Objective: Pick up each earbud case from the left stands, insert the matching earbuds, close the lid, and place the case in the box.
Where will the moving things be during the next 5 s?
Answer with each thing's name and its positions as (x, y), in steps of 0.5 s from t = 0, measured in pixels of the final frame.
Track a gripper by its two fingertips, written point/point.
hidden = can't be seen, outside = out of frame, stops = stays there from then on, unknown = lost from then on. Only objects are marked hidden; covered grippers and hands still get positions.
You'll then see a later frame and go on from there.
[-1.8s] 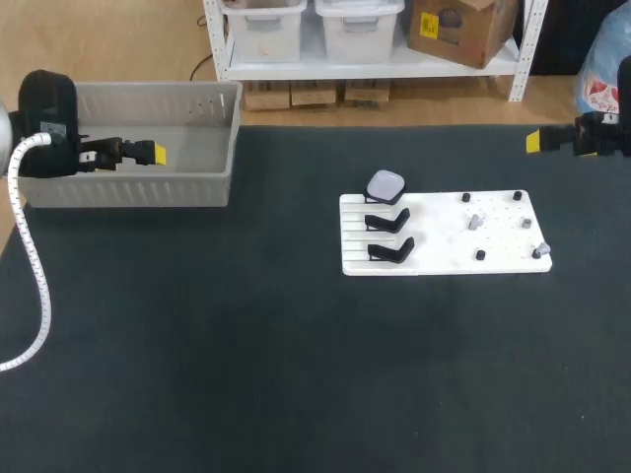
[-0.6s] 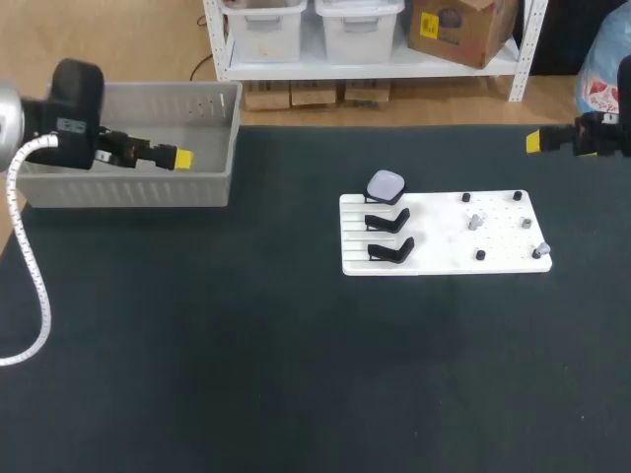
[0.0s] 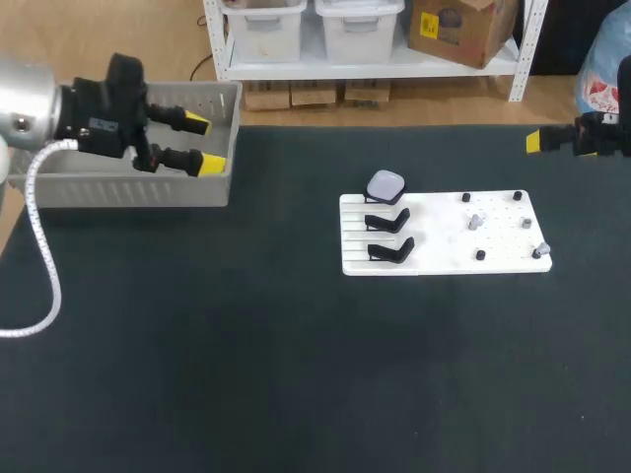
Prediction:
robot's left gripper: (209, 129)/(222, 164) (249, 132)/(257, 165) (255, 132)/(258, 163) (287, 141)/(286, 177) (323, 148)/(319, 183) (339, 158)/(334, 193) (352, 170)/(350, 197) (362, 174)/(361, 202) (372, 174)/(371, 199) (377, 175)/(376, 195) (380, 177)/(379, 197)

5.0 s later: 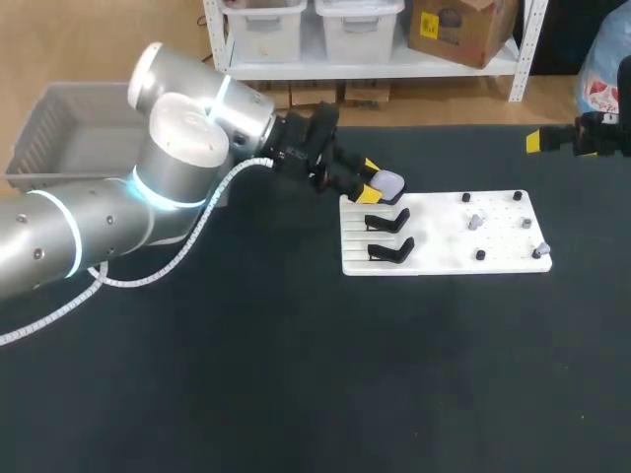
lavender earbud case: (385, 185) (387, 184) (387, 180) (383, 160) (385, 155) (391, 164) stops
robot's left gripper: (380, 177)/(379, 197) (380, 179)/(380, 196) (383, 182)/(382, 191) (380, 160)/(378, 169) (383, 153)/(381, 164) (390, 163)/(389, 175) stops
robot's right gripper: (530, 147)/(574, 150) (530, 147)/(574, 150) (530, 147)/(574, 150) (530, 147)/(574, 150) (530, 147)/(574, 150) (530, 147)/(574, 150) (530, 147)/(574, 150) (498, 163)/(541, 158) (420, 208)/(464, 199) (386, 196)/(430, 190) (390, 186)/(433, 184)

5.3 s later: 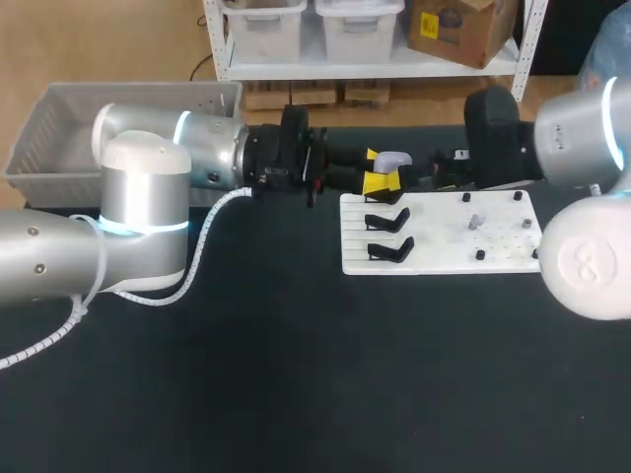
robot's right gripper: (393, 184)/(434, 183) (392, 177)/(434, 177) (398, 161)/(441, 162) (410, 156)/(454, 149) (462, 214)/(509, 197) (520, 231)/(578, 203) (515, 234)/(574, 202) (519, 247)/(576, 215) (516, 260)/(566, 232) (530, 260)/(556, 246) (534, 258)/(558, 246)

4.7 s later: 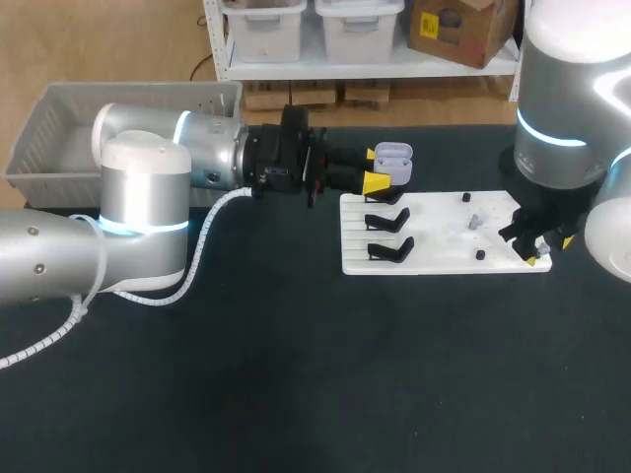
lavender earbud case: (393, 164) (393, 164) (393, 164) (393, 164) (393, 164) (393, 164) (400, 173) (406, 183) (409, 187) stops
lavender earbud: (542, 249) (542, 249) (542, 249) (543, 243) (543, 235) (544, 227) (529, 209) (513, 196) (501, 191) (477, 187) (452, 183)
robot's left gripper: (390, 167)/(389, 178) (390, 167)/(389, 178) (390, 167)/(389, 178) (390, 167)/(389, 178) (390, 167)/(389, 178) (390, 167)/(389, 178) (395, 171)/(393, 184) (406, 189)/(405, 202) stops
robot's right gripper: (532, 260)/(558, 246) (535, 257)/(558, 246) (537, 256)/(554, 247) (541, 254)/(550, 249) (545, 244)/(555, 238) (541, 232)/(552, 226) (524, 219)/(536, 215) (504, 199)/(518, 197) (501, 197)/(514, 195) (470, 189)/(483, 190) (449, 184)/(462, 187)

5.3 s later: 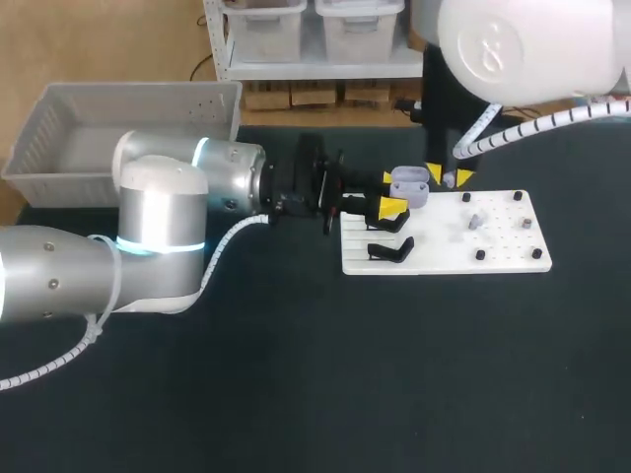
lavender earbud case: (409, 187) (409, 187) (409, 187) (409, 187) (409, 187) (409, 187) (408, 187) (393, 185) stops
lavender earbud: (449, 180) (428, 180) (417, 179) (415, 180) (416, 181) (417, 184) (416, 186) (401, 184) stops
robot's left gripper: (407, 190)/(406, 203) (407, 190)/(406, 203) (407, 190)/(406, 203) (407, 190)/(406, 203) (407, 190)/(406, 203) (407, 190)/(406, 203) (406, 190)/(405, 203) (391, 188)/(390, 200) stops
robot's right gripper: (445, 181)/(458, 184) (428, 182)/(440, 184) (416, 180)/(428, 183) (415, 181)/(426, 184) (416, 182)/(427, 184) (416, 183)/(427, 186) (400, 171)/(455, 182) (451, 186)/(507, 198) (470, 203)/(517, 212) (463, 219)/(503, 224) (467, 223)/(495, 229)

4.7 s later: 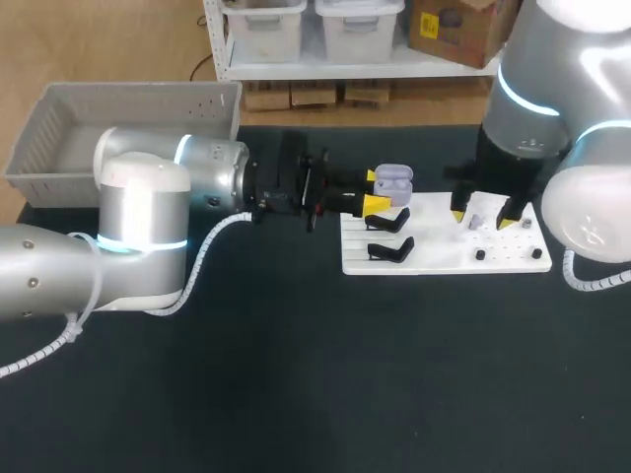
lavender earbud: (475, 222) (475, 222) (475, 222) (475, 222) (472, 198) (465, 176) (438, 169) (415, 174) (406, 175) (396, 176) (389, 177)
robot's right gripper: (463, 220)/(499, 226) (468, 223)/(494, 229) (469, 223)/(489, 227) (471, 223)/(482, 225) (479, 201)/(490, 203) (456, 179)/(468, 179) (435, 168)/(448, 168) (402, 180)/(413, 177) (390, 178)/(400, 175) (382, 180)/(392, 177) (382, 180)/(391, 177)

